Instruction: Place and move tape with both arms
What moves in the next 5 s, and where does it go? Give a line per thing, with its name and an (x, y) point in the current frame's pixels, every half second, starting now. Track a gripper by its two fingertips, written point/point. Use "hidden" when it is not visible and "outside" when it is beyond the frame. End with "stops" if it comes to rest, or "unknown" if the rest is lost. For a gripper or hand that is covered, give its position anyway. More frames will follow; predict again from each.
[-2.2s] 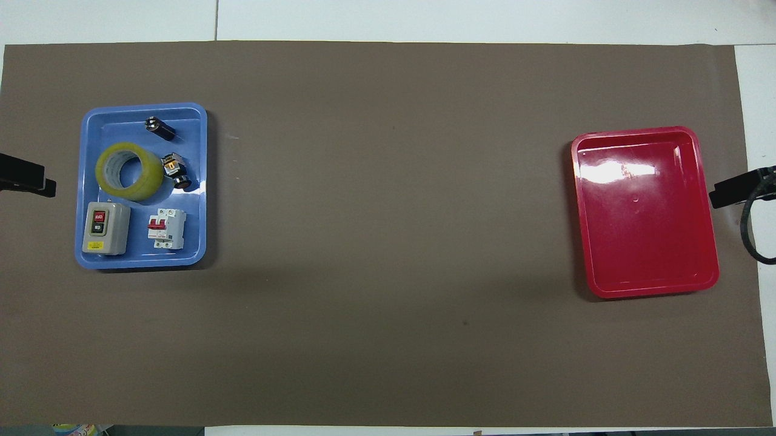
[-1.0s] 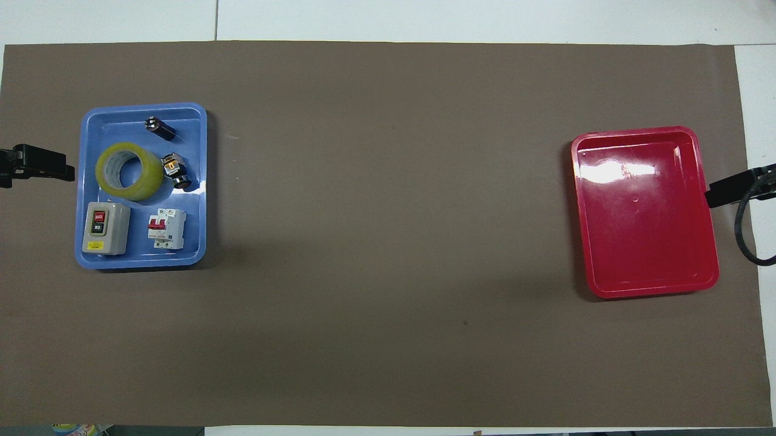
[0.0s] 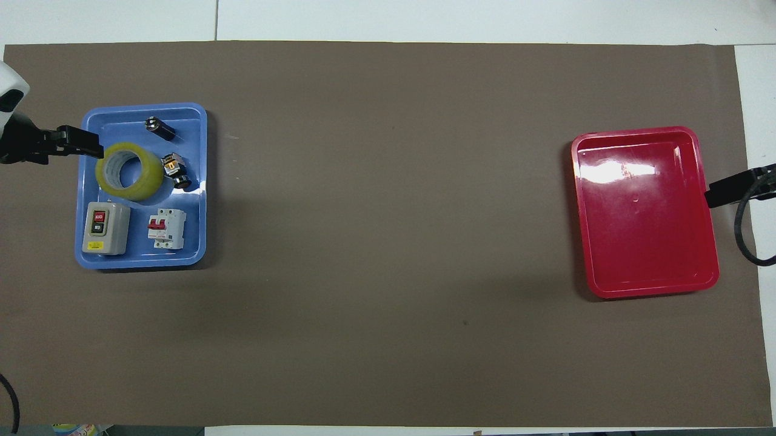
yellow tape roll: (130, 172) (130, 172) (130, 172) (130, 172) (118, 171) (143, 169) (263, 182) (360, 202) (389, 207) stops
robot's left gripper: (92, 150)/(39, 156) (96, 154)/(48, 158) (117, 161)/(74, 164) (125, 174)/(94, 177) (105, 174)/(96, 175) (94, 173)/(83, 174) (250, 182)/(240, 185) (344, 211)/(334, 213) (371, 212)/(361, 214) (373, 204)/(329, 214) (249, 187)/(195, 198)
robot's right gripper: outside/(713, 198) outside/(711, 198) outside/(711, 198) outside/(710, 198) outside/(710, 198) outside/(709, 198) outside/(711, 200) outside/(729, 205) outside/(714, 204) (678, 182)/(616, 193) (501, 176)/(448, 182)

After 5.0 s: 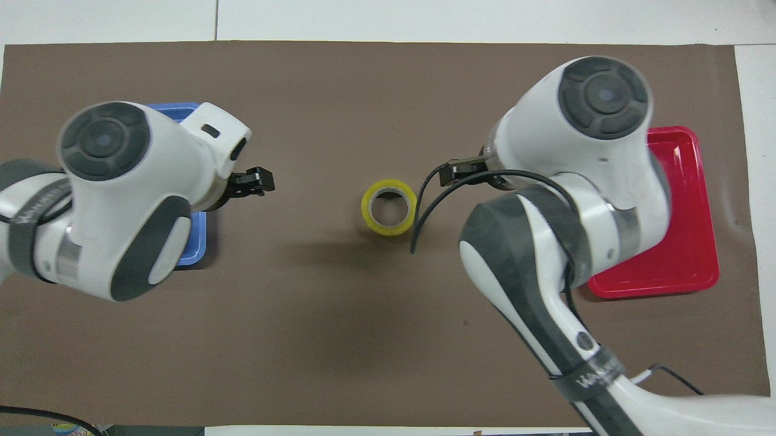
yellow tape roll: (389, 207) (389, 207) (389, 207) (389, 207) (390, 210) (485, 194) (607, 179) (655, 193) (649, 207) (649, 216) (649, 216)
robot's left gripper: (261, 188)/(208, 200) (124, 178)/(64, 188) (40, 173)/outside (21, 193)/outside stops
robot's right gripper: (511, 175)/(457, 181) (446, 189)/(400, 192) (436, 196)/(398, 199) (430, 206)/(397, 208) (416, 212)/(406, 213) (491, 176)/(481, 177) (646, 174)/(635, 177) (685, 181)/(675, 185) (674, 200)/(665, 203) (676, 206)/(665, 210) (708, 183)/(666, 197)

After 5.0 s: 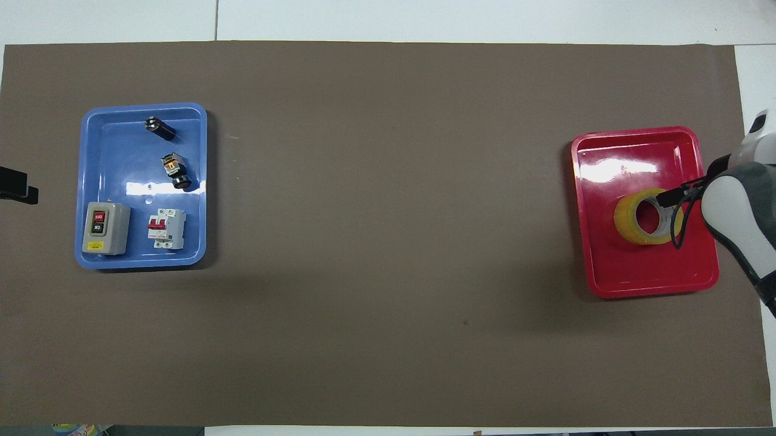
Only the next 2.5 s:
robot's right gripper: (702, 186)/(663, 199) (736, 176)/(682, 189) (755, 192)/(692, 207) outside/(720, 204) outside/(712, 205) outside/(723, 199)

